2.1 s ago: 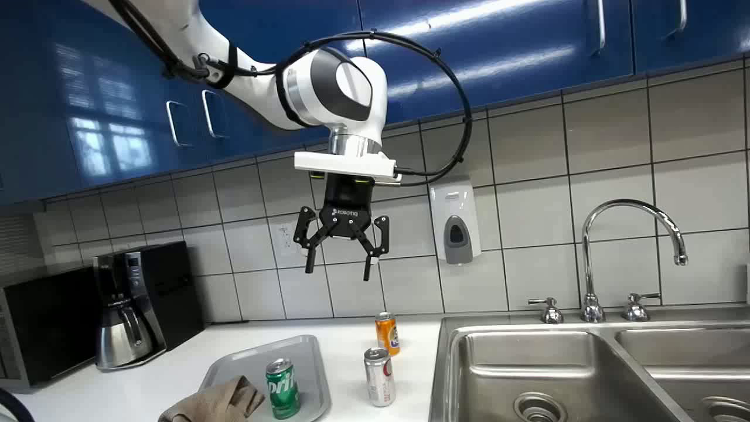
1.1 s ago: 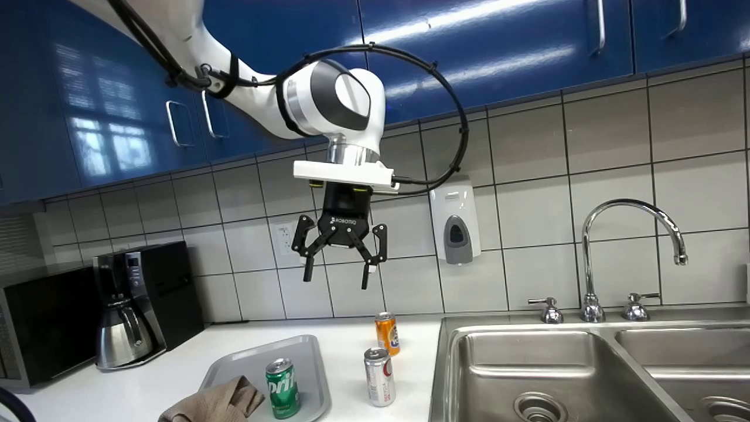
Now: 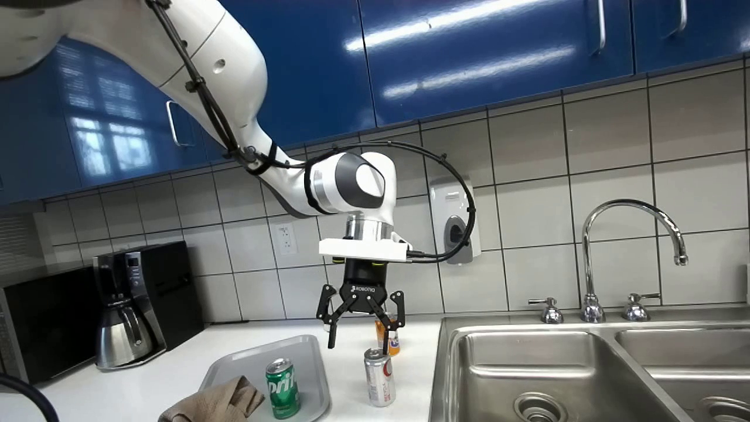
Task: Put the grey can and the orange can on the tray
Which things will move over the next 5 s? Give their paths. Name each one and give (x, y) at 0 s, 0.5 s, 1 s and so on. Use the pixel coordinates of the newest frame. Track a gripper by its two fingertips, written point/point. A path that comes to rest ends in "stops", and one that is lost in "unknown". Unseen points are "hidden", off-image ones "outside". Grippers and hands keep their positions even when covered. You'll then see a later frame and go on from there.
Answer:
gripper: (385, 354)/(334, 350) (397, 349)/(351, 349) (399, 350)/(357, 350) (400, 347)/(360, 348) (399, 351)/(360, 353) (400, 361)/(360, 364) (400, 370)/(359, 372) (401, 371)/(361, 374) (403, 371)/(362, 376) (403, 372)/(362, 376) (396, 379)/(354, 382)

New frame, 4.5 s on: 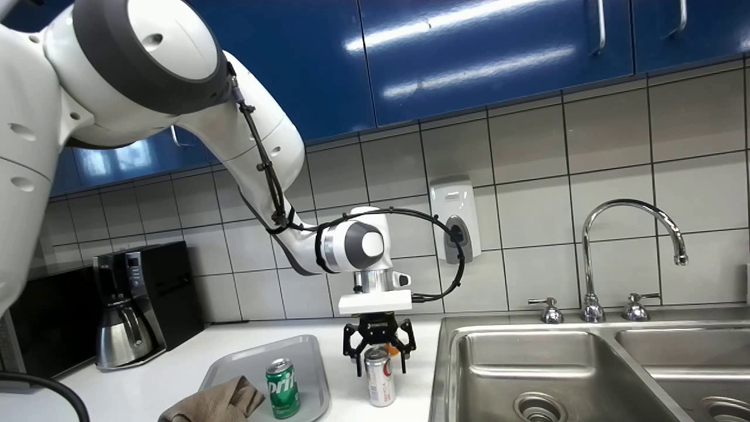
grey soda can: (380, 377) (380, 377) (380, 377) (380, 377) (380, 377) (380, 377) (380, 377) (380, 377) (379, 375) (371, 358) (353, 346)
gripper: (403, 372)/(362, 376) (396, 379)/(354, 382) (396, 380)/(354, 382) (401, 375)/(360, 379) (401, 377)/(360, 382) (400, 375)/(360, 381) (399, 375)/(359, 382) (394, 378)/(366, 383) (394, 377)/(367, 382) (385, 358)/(359, 365) (368, 344)/(343, 351)

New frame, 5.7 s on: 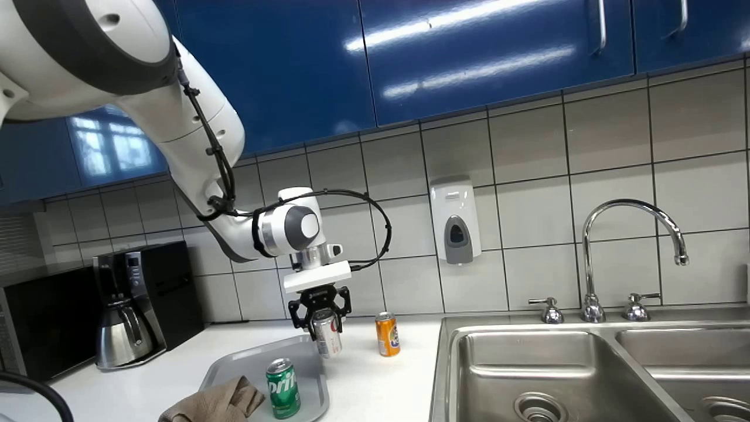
grey soda can: (327, 333) (310, 333) (293, 341) (279, 350) (274, 356) (269, 362) stops
gripper: (340, 332)/(316, 340) (323, 332)/(299, 340) (306, 339)/(282, 347) (287, 349)/(263, 356) (277, 357)/(252, 364) (279, 359)/(254, 369) (282, 360)/(255, 371) (288, 350)/(253, 364) (282, 330)/(247, 344) (278, 315)/(243, 327) (295, 315)/(260, 325)

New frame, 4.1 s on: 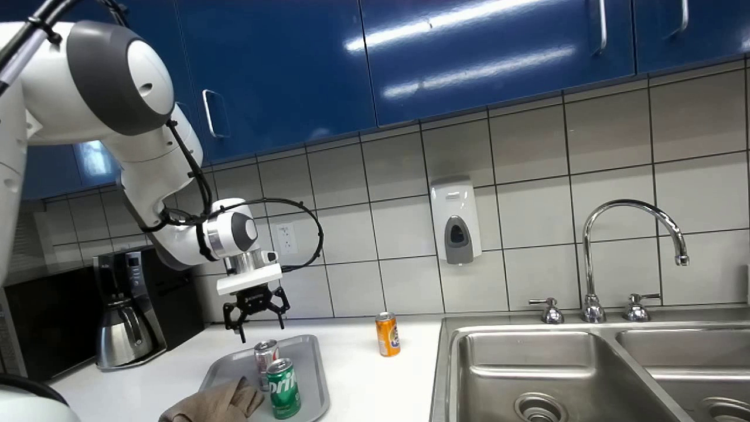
gripper: (281, 328)/(246, 341) (279, 314)/(243, 327) (299, 315)/(264, 324) (330, 313)/(295, 321) (361, 311)/(327, 318) (383, 308)/(350, 313) (392, 302)/(361, 307) (399, 299)/(368, 304) (402, 308)/(371, 312) (401, 316)/(371, 320) (401, 322)/(370, 326)

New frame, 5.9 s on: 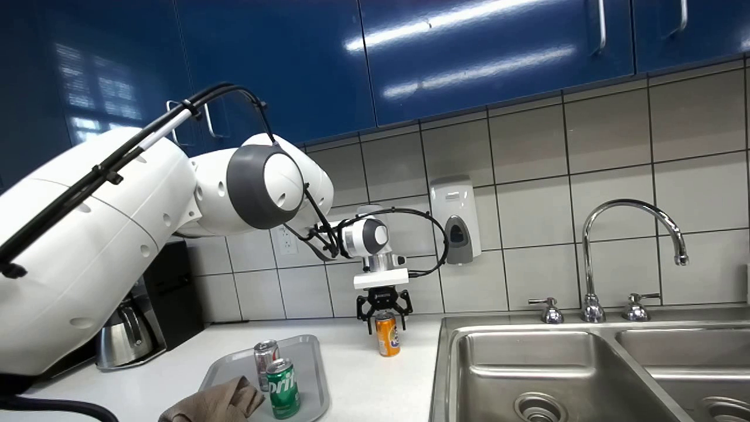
orange soda can: (387, 334) (387, 334) (387, 334) (387, 334) (387, 334) (382, 329) (372, 324) (359, 319) (347, 314) (327, 317) (311, 323)
gripper: (403, 329)/(372, 334) (404, 330)/(373, 334) (404, 330)/(373, 335) (403, 333)/(372, 338) (398, 336)/(376, 339) (394, 332)/(373, 336) (383, 321)/(363, 325) (372, 313)/(352, 318) (359, 313)/(339, 318) (338, 316)/(318, 323) (320, 321)/(300, 328)

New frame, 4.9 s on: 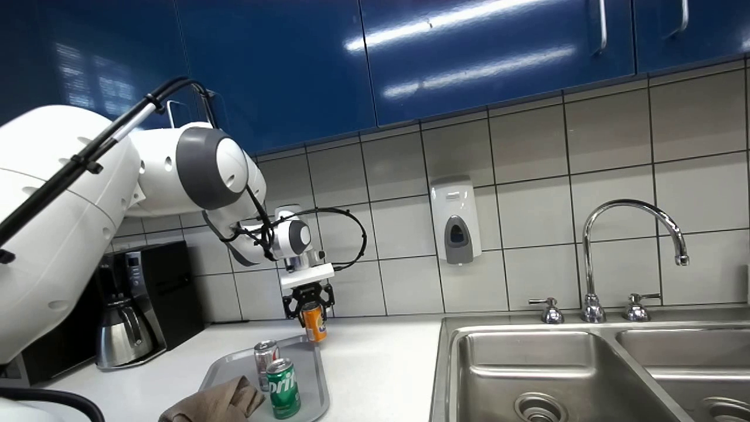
orange soda can: (314, 322) (302, 326) (299, 332) (298, 338) stops
gripper: (324, 320)/(304, 328) (313, 323)/(292, 330) (307, 333)/(287, 340) (311, 330)/(282, 340) (313, 321)/(284, 332) (313, 318)/(284, 329) (309, 318)/(279, 329) (306, 320)/(275, 332) (307, 319)/(274, 331) (302, 323)/(266, 335) (294, 331)/(255, 342)

